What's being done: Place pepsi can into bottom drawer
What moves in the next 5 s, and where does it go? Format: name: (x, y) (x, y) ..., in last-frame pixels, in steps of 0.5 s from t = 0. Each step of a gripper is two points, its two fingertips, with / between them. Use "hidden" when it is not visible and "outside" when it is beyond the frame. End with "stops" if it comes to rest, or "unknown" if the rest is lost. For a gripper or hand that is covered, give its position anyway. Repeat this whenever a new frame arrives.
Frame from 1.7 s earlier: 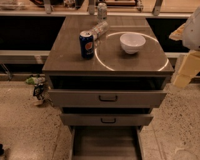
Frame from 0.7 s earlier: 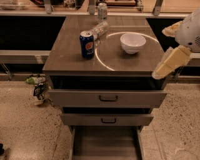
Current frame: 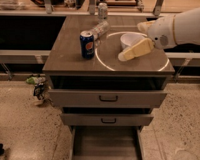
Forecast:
blue pepsi can: (87, 45) (87, 45) (87, 45) (87, 45) (87, 45) (87, 45) (86, 45) (86, 45) (88, 48) (89, 51) (91, 53)
robot gripper with yellow fingers: (120, 57)/(138, 26) (110, 55)/(129, 27) (99, 53)/(121, 28) (92, 54)/(114, 29) (86, 54)/(107, 31) (80, 54)/(99, 32) (79, 50)/(90, 36) (79, 49)/(85, 40) (81, 52)/(86, 42) (82, 56)/(87, 44) (84, 59)/(89, 46)

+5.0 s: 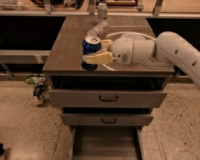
blue pepsi can: (91, 53) (90, 62) (87, 78) (85, 95) (87, 105) (87, 116) (90, 129) (90, 130) (93, 132) (95, 137) (96, 141)
robot gripper with yellow fingers: (84, 59)/(89, 46) (83, 68)/(87, 55) (80, 86)/(84, 71) (78, 103)/(82, 88) (80, 113)/(83, 97) (80, 124)/(83, 108) (84, 138)/(87, 121) (84, 138)/(87, 122) (87, 141)/(90, 125) (91, 146)/(93, 130) (92, 149)/(94, 133)

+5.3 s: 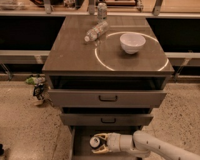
blue pepsi can: (96, 143) (95, 147) (95, 147) (96, 146) (96, 145) (96, 144) (95, 143) (97, 142) (98, 142) stops
robot gripper with yellow fingers: (92, 151)/(94, 135) (92, 155)/(94, 140) (92, 155)/(94, 140) (92, 153)/(94, 140) (93, 151)/(95, 139) (93, 150)/(95, 138) (92, 149)/(94, 138) (93, 148)/(97, 136) (95, 152)/(100, 136) (99, 153)/(104, 139) (107, 148)/(108, 146)

